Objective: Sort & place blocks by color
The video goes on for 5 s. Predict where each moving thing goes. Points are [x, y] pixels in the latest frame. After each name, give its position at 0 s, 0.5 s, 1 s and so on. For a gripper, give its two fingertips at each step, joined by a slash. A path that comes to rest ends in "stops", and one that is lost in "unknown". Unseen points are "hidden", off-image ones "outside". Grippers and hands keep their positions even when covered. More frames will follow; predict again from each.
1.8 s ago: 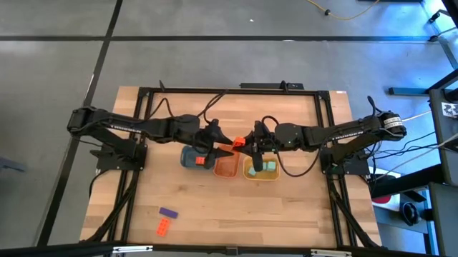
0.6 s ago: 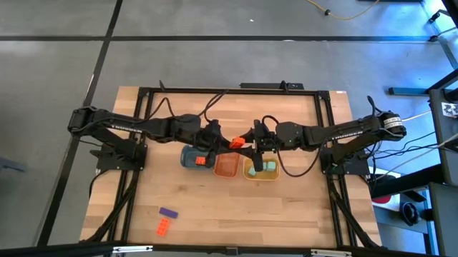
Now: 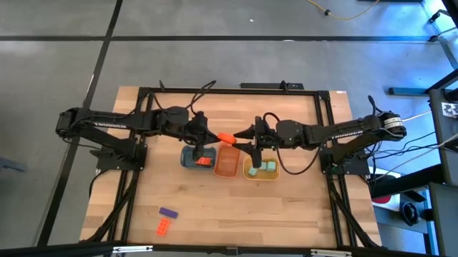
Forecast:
red toy brick: [227, 138] [229, 151] [230, 158] [230, 158] [230, 158] [230, 158] [230, 158] hidden hidden [241, 150] [236, 145]
robot's left gripper: [221, 140]/[221, 140] [221, 140]/[221, 140] [216, 137]/[216, 137] [190, 119]/[190, 119] [185, 117]/[185, 117] [186, 117]/[186, 117] [186, 115]/[186, 115] stops
robot's right gripper: [232, 144]/[233, 135] [231, 139]/[232, 134] [233, 139]/[233, 139] [224, 151]/[227, 144] [225, 165]/[235, 152] [229, 161]/[239, 148] [229, 164]/[239, 152] [232, 163]/[240, 154] [235, 159]/[238, 154] [240, 153]/[243, 147] [231, 148]/[234, 142]

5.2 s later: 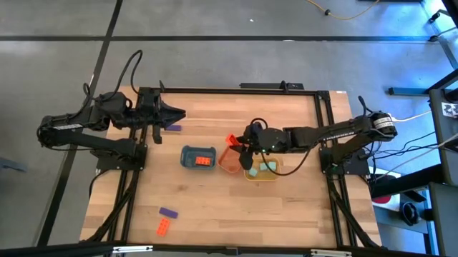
red toy brick: [233, 141] [233, 141] [231, 142] [228, 143] [226, 146] [225, 148] [225, 148] [213, 137] [197, 132] [193, 136] hidden
robot's left gripper: [185, 112]/[186, 114] [188, 108]/[189, 117] [192, 111]/[193, 121] [216, 133]/[215, 144] [222, 138]/[222, 150] [228, 144]/[226, 155] [227, 145]/[226, 153] [216, 134]/[216, 140] [194, 126]/[195, 131] [193, 133]/[193, 138] [193, 142]/[194, 147]
robot's right gripper: [230, 147]/[233, 141] [230, 147]/[233, 142] [230, 147]/[233, 142] [225, 149]/[227, 143] [224, 153]/[225, 147] [224, 155]/[225, 149] [224, 156]/[225, 150] [229, 158]/[230, 144] [251, 154]/[256, 139] [259, 148]/[262, 139] [259, 146]/[262, 137]

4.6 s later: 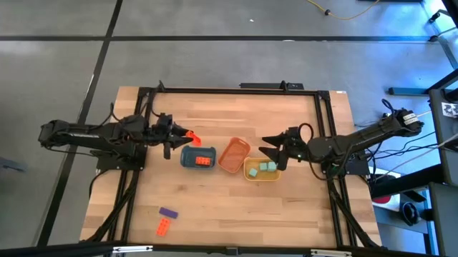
red toy brick: [193, 138] hidden hidden hidden [192, 156] stops
robot's left gripper: [193, 134]/[193, 138] [195, 146]/[197, 151] [195, 153]/[196, 158] [195, 152]/[196, 159] [195, 151]/[197, 158] [202, 122]/[202, 130] [185, 116]/[185, 125] [184, 114]/[183, 123] [181, 101]/[184, 106] [169, 119]/[173, 125] [175, 123]/[175, 130]

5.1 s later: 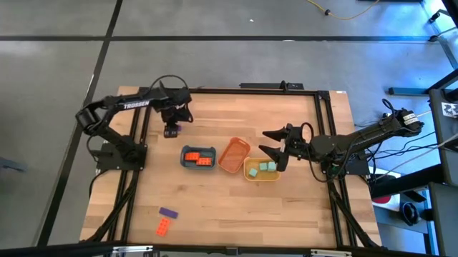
purple block: [173, 128] [173, 127] [174, 127] [189, 122] [209, 118] [211, 129] [212, 135] [220, 140] [228, 141] [230, 141] [237, 142]
robot's left gripper: [175, 124]/[175, 131] [175, 126]/[174, 133] [174, 128]/[174, 133] [198, 108]/[199, 111] [209, 114]/[210, 118] [213, 126]/[212, 130] [214, 131]/[213, 135] [225, 137]/[224, 141] [230, 137]/[230, 141] [230, 137]/[230, 141] [219, 125]/[218, 134]
robot's right gripper: [259, 146]/[263, 133] [259, 144]/[264, 131] [259, 143]/[264, 131] [259, 143]/[264, 131] [259, 152]/[261, 139] [245, 152]/[247, 138] [225, 153]/[226, 140] [222, 154]/[223, 142] [222, 152]/[224, 140] [223, 148]/[224, 144] [237, 148]/[237, 143]

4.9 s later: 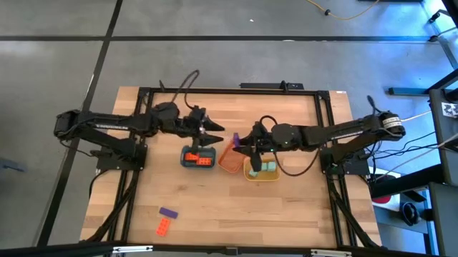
purple block: [237, 142] hidden hidden hidden [233, 161] stops
robot's left gripper: [225, 130]/[224, 139] [200, 111]/[200, 121] [196, 110]/[195, 119] [195, 107]/[195, 117] [195, 109]/[195, 119] [192, 112]/[191, 122] [192, 113]/[190, 123] [188, 150]/[190, 157] [165, 203]/[173, 208] [159, 214]/[170, 218] [160, 222]/[170, 227]
robot's right gripper: [232, 148]/[233, 144] [239, 151]/[239, 146] [238, 158]/[238, 154] [238, 163]/[237, 158] [242, 162]/[240, 147] [243, 157]/[247, 146] [250, 148]/[250, 136] [250, 148]/[250, 135] [248, 152]/[250, 139] stops

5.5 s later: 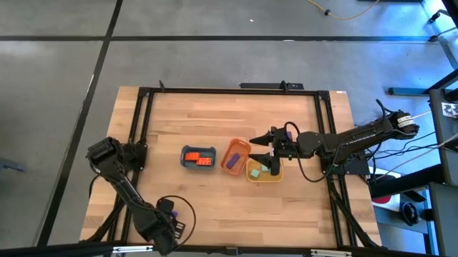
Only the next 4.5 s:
red toy brick: hidden hidden hidden hidden [202, 150] [213, 142] [215, 140] [214, 143] [211, 148] [208, 153]
robot's left gripper: [158, 222]/[169, 226] [159, 222]/[170, 226] [162, 225]/[168, 228] [170, 226]/[172, 231] [198, 157]/[199, 163] [219, 135]/[218, 140] [218, 139]/[218, 144] [218, 138]/[218, 143] [210, 143]/[212, 148] [208, 154]/[209, 159]
robot's right gripper: [248, 155]/[249, 142] [248, 155]/[249, 142] [248, 155]/[249, 142] [248, 155]/[249, 142] [248, 156]/[249, 141] [248, 155]/[250, 139] [248, 145]/[251, 131] [248, 149]/[250, 135] [250, 156]/[250, 143] [249, 155]/[250, 142]

